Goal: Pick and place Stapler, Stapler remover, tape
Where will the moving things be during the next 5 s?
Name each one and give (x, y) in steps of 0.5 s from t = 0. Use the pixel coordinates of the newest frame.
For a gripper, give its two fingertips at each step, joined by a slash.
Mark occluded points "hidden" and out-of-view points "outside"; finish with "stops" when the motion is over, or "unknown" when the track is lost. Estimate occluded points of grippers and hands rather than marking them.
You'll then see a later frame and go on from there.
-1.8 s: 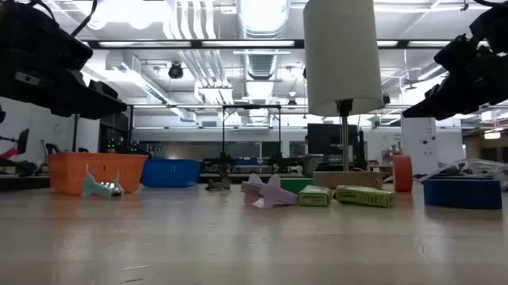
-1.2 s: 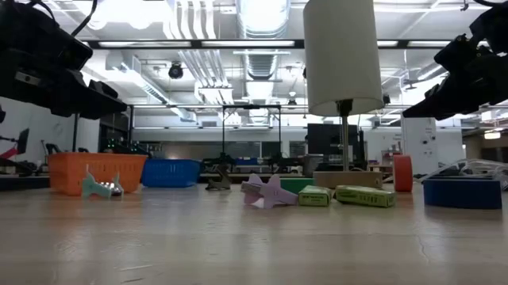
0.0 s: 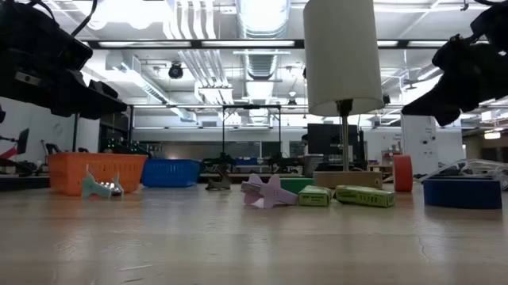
green tape roll: (295, 186) (295, 186) (295, 186) (295, 186) (295, 186) (295, 186) (295, 186) (295, 186) (273, 163) (236, 126) (205, 111)
robot's left gripper: (121, 124)/(117, 123) (121, 124)/(117, 123) (121, 124)/(117, 123) (134, 102)/(131, 101) (147, 50)/(146, 45) (204, 62)/(204, 57) (268, 108)/(268, 104) (288, 171)/(286, 174) (289, 181)/(288, 182) (240, 128)/(240, 129) (202, 103)/(203, 103)
robot's right gripper: (403, 108)/(402, 109) (388, 58)/(388, 60) (409, 25)/(407, 28) (408, 7)/(406, 10) (401, 8)/(399, 11) outside outside outside stops

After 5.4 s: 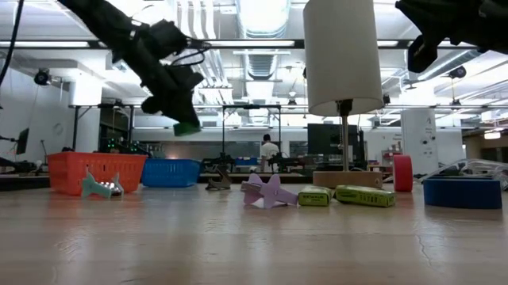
green tape roll: (187, 128) (176, 152) hidden hidden hidden hidden hidden hidden hidden hidden hidden
robot's left gripper: (193, 126)/(195, 125) (184, 150)/(186, 149) (183, 169)/(186, 168) (182, 172)/(186, 171) (177, 171)/(186, 171) (183, 141)/(192, 140) (213, 90)/(220, 82) (228, 72)/(233, 61) (229, 77)/(235, 66) (229, 74)/(235, 62) (229, 71)/(235, 58)
robot's right gripper: outside/(397, 2) (399, 0)/(397, 4) (399, 0)/(397, 4) (399, 0)/(397, 4) (399, 1)/(397, 5) (399, 2)/(397, 6) (386, 27)/(385, 30) (393, 102)/(393, 104) (385, 113)/(386, 115) (395, 129)/(402, 136) (403, 152)/(416, 162)

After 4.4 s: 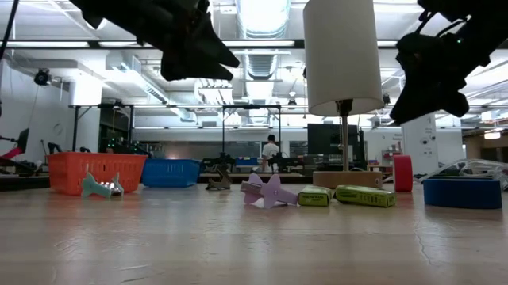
red tape roll: (402, 173) (401, 173) (400, 173) (388, 177) (376, 184) (376, 184) (371, 183) (339, 162) (308, 96) (278, 31) (257, 9)
robot's left gripper: (229, 75)/(235, 64) (229, 71)/(234, 58) (229, 70)/(235, 57) (229, 71)/(235, 58) (229, 71)/(235, 59) (228, 74)/(233, 62) (223, 85)/(229, 73) (223, 84)/(228, 75) (228, 45)/(228, 40) (230, 26)/(232, 20) (234, 15)/(236, 7)
robot's right gripper: (391, 120)/(396, 125) (404, 147)/(418, 156) (395, 162)/(407, 173) (381, 147)/(385, 153) (377, 150)/(381, 156) (365, 171)/(372, 172) (361, 191)/(366, 190) (314, 160)/(315, 161) (277, 52)/(275, 58) outside outside

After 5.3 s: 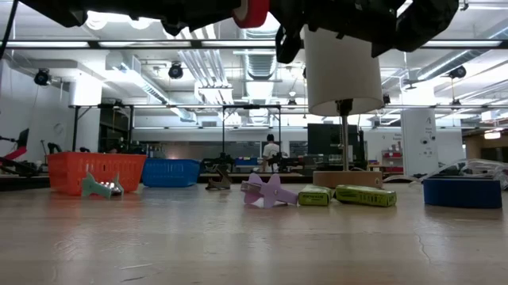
red tape roll: (251, 6) (246, 12) (239, 32) (218, 60) (190, 100) (179, 136) hidden (178, 161) (177, 161) (177, 161) hidden
robot's left gripper: (235, 12)/(238, 4) (236, 15)/(237, 12) (234, 28)/(235, 26) (214, 64)/(215, 64) (178, 100)/(181, 100) (162, 140)/(165, 139) (166, 160)/(170, 159) stops
robot's right gripper: outside outside outside/(240, 16) (258, 67)/(256, 91) (270, 99)/(271, 119) stops

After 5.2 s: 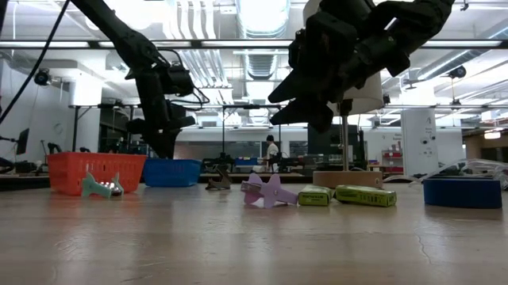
robot's left gripper: (162, 157)/(168, 157) (161, 148)/(169, 147) (163, 106)/(169, 102) (90, 92)/(92, 80) outside outside outside outside outside outside outside

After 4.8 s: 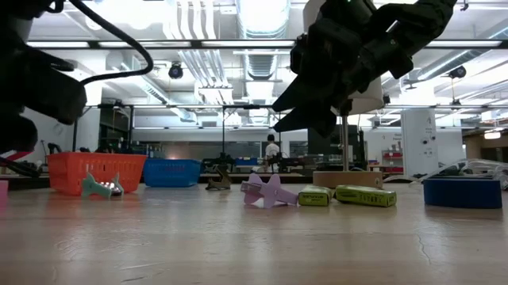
pink tape roll: (0, 194) (2, 195) (73, 150) (117, 146) (160, 142) (174, 150) hidden hidden hidden hidden hidden
robot's left gripper: outside outside (78, 149)/(69, 146) (182, 104)/(181, 104) (184, 128)/(185, 127) (172, 155)/(173, 155) (171, 156)/(174, 155) (174, 153)/(179, 150) (222, 66)/(222, 51) outside outside
robot's right gripper: (272, 110)/(274, 128) (274, 112)/(275, 130) (277, 114)/(278, 132) (278, 114)/(279, 133) (278, 113)/(279, 132) (278, 113)/(279, 132) (278, 112)/(279, 131) (281, 113)/(281, 132) (320, 64)/(312, 103) (440, 113)/(427, 131) (466, 161)/(453, 165)

